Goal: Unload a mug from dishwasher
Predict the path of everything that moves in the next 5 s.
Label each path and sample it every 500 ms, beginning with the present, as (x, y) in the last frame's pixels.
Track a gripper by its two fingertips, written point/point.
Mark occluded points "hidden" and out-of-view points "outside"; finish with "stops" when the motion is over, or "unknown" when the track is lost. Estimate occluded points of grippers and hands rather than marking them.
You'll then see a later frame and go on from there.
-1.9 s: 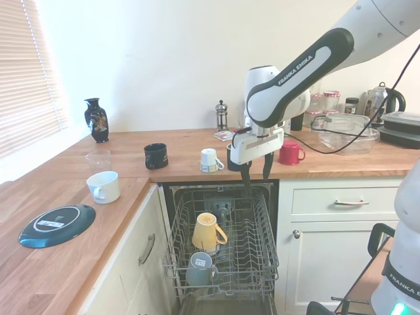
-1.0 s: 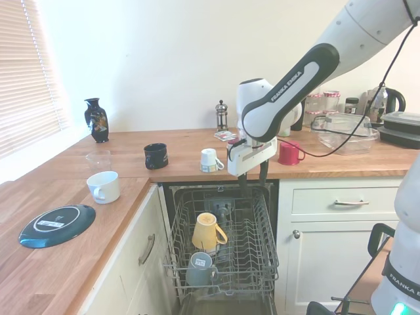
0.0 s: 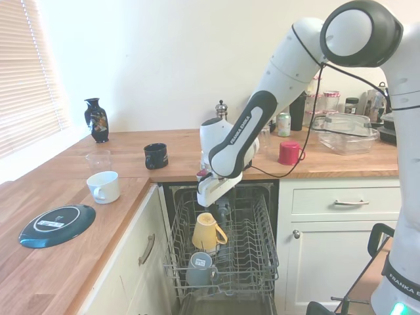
yellow mug: (207, 232) (207, 232) (207, 232) (207, 232) (207, 232) (207, 231) (207, 231) (205, 230) (205, 229) (205, 227) (207, 216)
robot gripper: (219, 222)/(232, 207) (219, 230)/(230, 213) (219, 239)/(226, 220) (214, 242)/(224, 222) (210, 242)/(222, 224) (209, 244)/(220, 225) (209, 244)/(220, 227) (212, 241)/(218, 231) (214, 239)/(217, 234) (215, 237)/(217, 232) (217, 227)/(220, 222)

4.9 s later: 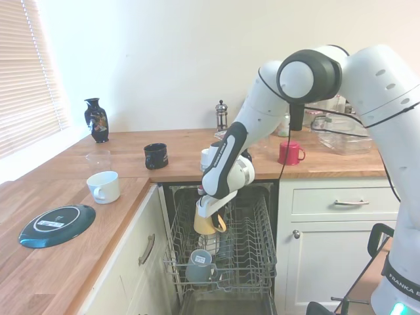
yellow mug: (207, 217) (205, 212) (210, 198) (223, 180) (230, 166) (217, 151) (203, 143) (193, 144) (186, 146) (181, 153) (180, 157)
robot gripper: (217, 228)/(220, 223) (215, 222)/(219, 217) (220, 208)/(224, 204) (233, 190)/(237, 186) (241, 177)/(245, 173) (227, 161)/(232, 157) (211, 152)/(216, 148) (201, 153)/(206, 149) (195, 155)/(199, 151) (190, 162)/(194, 158) (188, 166)/(192, 162)

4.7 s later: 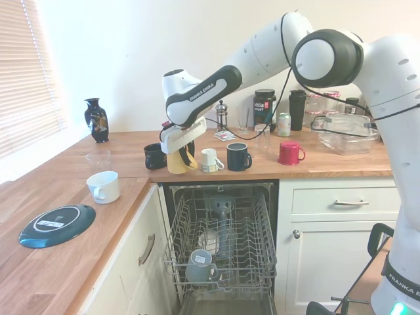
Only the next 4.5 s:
robot gripper: (188, 166)/(192, 162) (188, 166)/(192, 162) (188, 166)/(192, 162) (190, 166)/(194, 161) (190, 164)/(196, 159) (187, 160)/(198, 154) (187, 156)/(201, 148) (194, 162)/(209, 153) (204, 175)/(219, 166) (214, 188)/(228, 178)

